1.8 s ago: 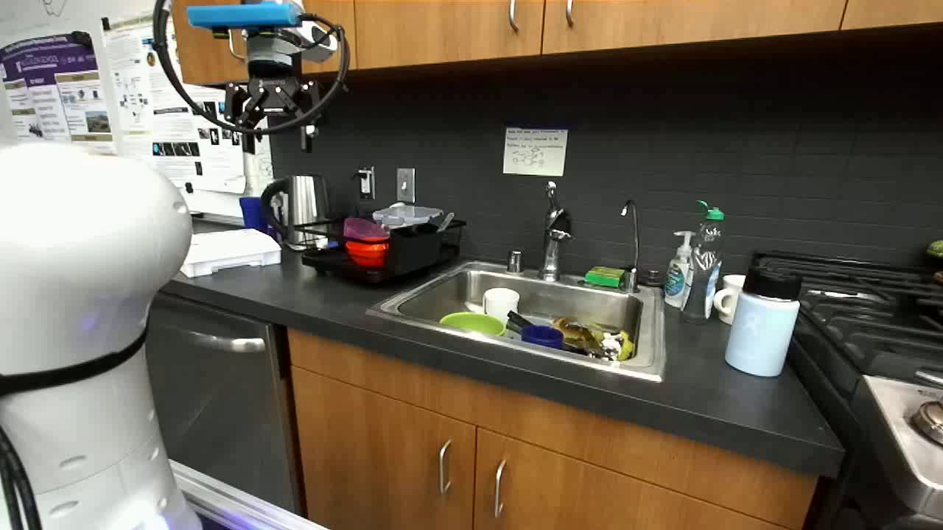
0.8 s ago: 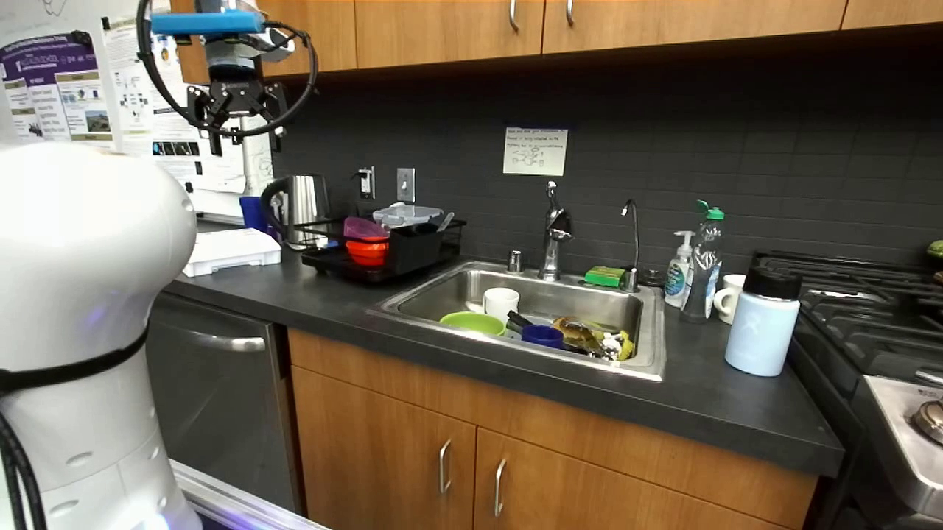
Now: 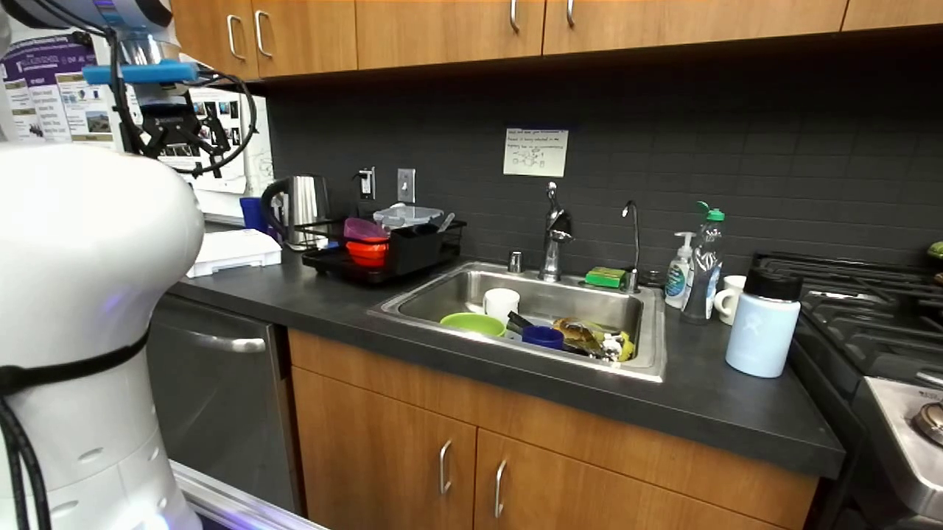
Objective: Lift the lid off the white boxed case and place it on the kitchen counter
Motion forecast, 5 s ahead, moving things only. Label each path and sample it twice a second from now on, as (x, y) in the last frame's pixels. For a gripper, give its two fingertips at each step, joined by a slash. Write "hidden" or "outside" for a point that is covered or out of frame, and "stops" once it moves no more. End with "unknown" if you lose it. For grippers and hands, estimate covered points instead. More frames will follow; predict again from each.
gripper: (218, 182)/(163, 188) (199, 209)/(149, 217) (175, 215)/(129, 223) (204, 192)/(171, 191) (205, 204)/(185, 200) (200, 211)/(186, 207) (203, 227)/(191, 221) (201, 238)/(186, 231) (216, 237)/(199, 229) (226, 246)/(209, 237) (238, 244)/(220, 235)

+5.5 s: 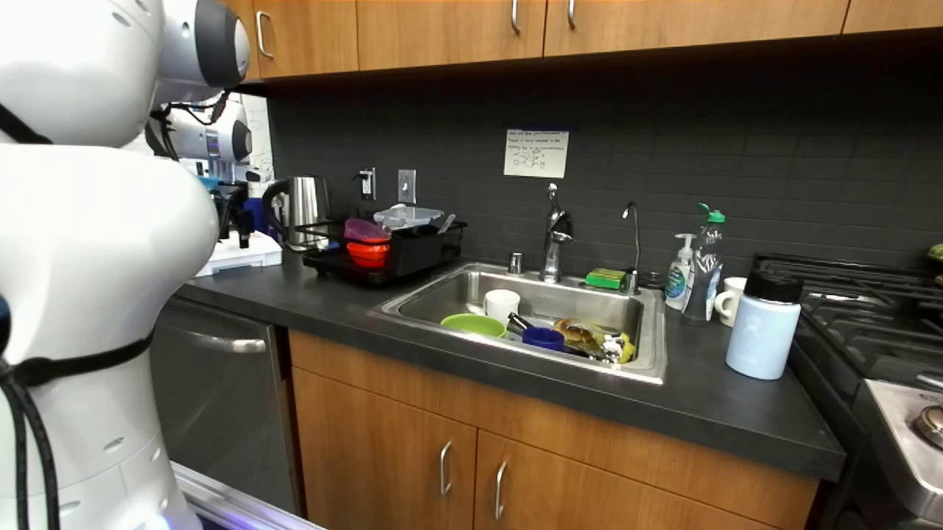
gripper: (244, 249)/(226, 241) (250, 254)/(231, 246) (257, 258)/(237, 252) (257, 258)/(238, 252) (252, 261)/(234, 255) (249, 262)/(232, 257) (247, 264)/(231, 259) (243, 263)/(238, 262) stops

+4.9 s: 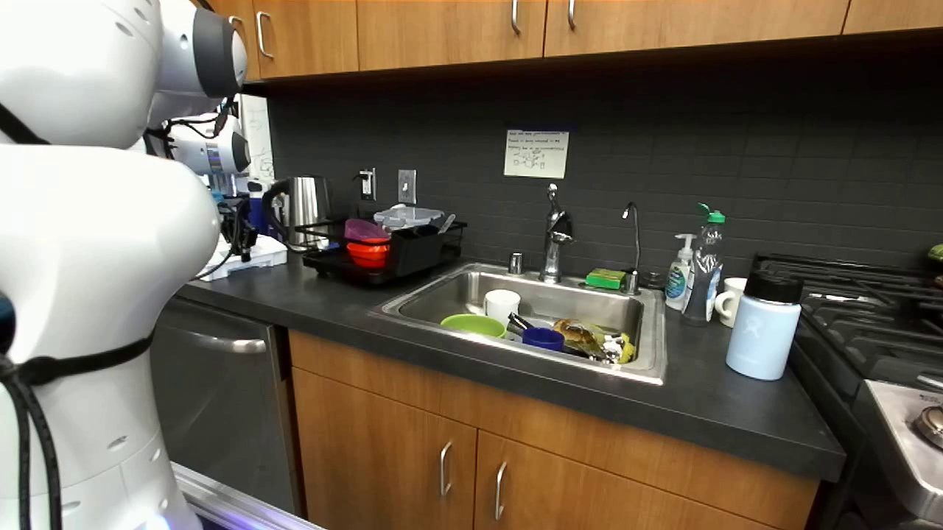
white case lid: (233, 249) (232, 243) (235, 227) (246, 209) (276, 205) (285, 217) (281, 224) (281, 231) (280, 239) (275, 250) (270, 256)
gripper: (247, 262)/(242, 261) (247, 258)/(242, 257) (245, 237)/(240, 236) (266, 222)/(261, 221) (307, 211)/(302, 211) (314, 225)/(309, 225) (314, 233)/(308, 233) (324, 247)/(318, 246) (326, 241)/(321, 240) (328, 241)/(315, 239) (332, 239)/(308, 234)

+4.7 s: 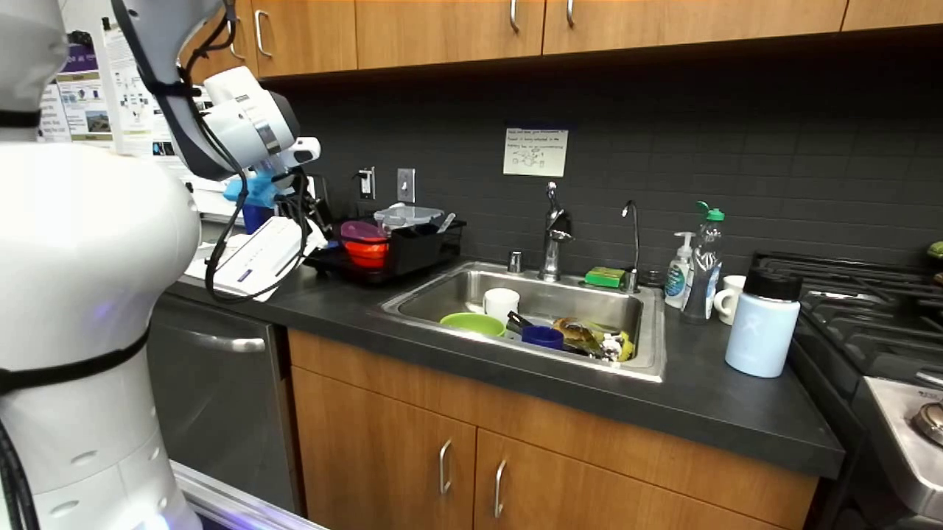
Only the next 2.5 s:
gripper: (330, 240)/(312, 237) (331, 239)/(305, 234) (297, 206)/(267, 201) (262, 176)/(219, 179) (256, 172)/(204, 177) (256, 172)/(204, 177)

